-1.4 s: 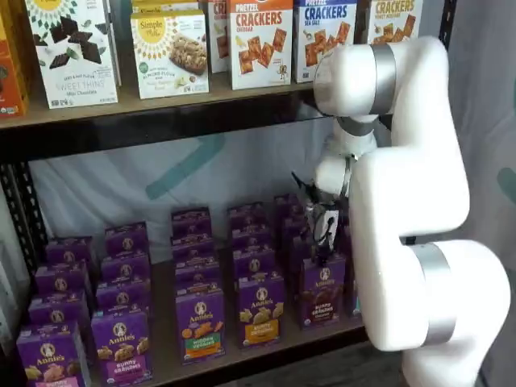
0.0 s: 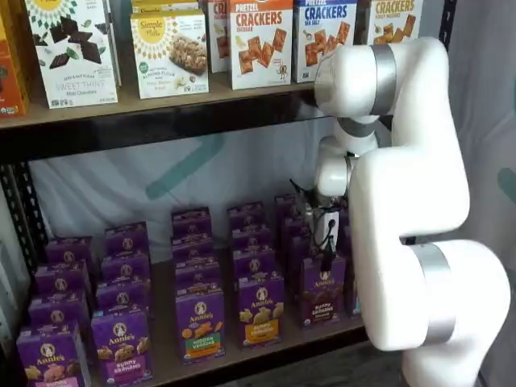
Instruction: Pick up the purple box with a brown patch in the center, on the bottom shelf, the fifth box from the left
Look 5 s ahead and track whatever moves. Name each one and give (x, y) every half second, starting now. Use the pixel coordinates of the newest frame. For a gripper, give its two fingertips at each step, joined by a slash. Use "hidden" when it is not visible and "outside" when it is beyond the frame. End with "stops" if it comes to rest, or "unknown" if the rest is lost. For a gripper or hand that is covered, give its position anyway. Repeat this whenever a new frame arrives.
robot gripper: (326, 272)/(318, 257) (326, 278)/(319, 263) (326, 280)/(319, 264) (327, 282)/(320, 267) (325, 283)/(320, 270) (324, 283)/(320, 273) (323, 283)/(320, 276) (323, 285)/(320, 277) (322, 286)/(319, 278) (322, 289)/(319, 281) (321, 293)/(318, 285)

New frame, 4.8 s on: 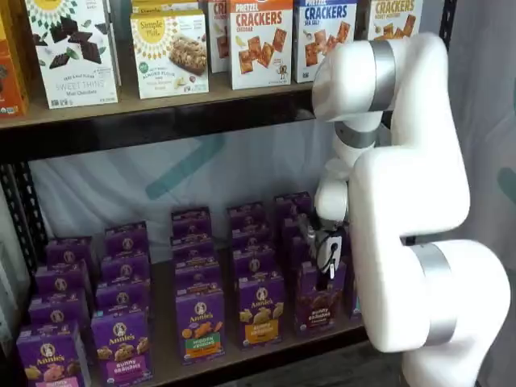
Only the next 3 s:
purple chocolate Bunny Grahams box: (319, 298) (318, 304) (317, 307) (317, 309) (318, 311) (322, 312) (324, 308)
robot gripper: (322, 290)/(318, 282) (321, 298)/(318, 289) (321, 300)/(317, 291) (320, 302)/(317, 293) (321, 304)/(318, 295) (325, 304)/(322, 295) (325, 298)/(322, 289)

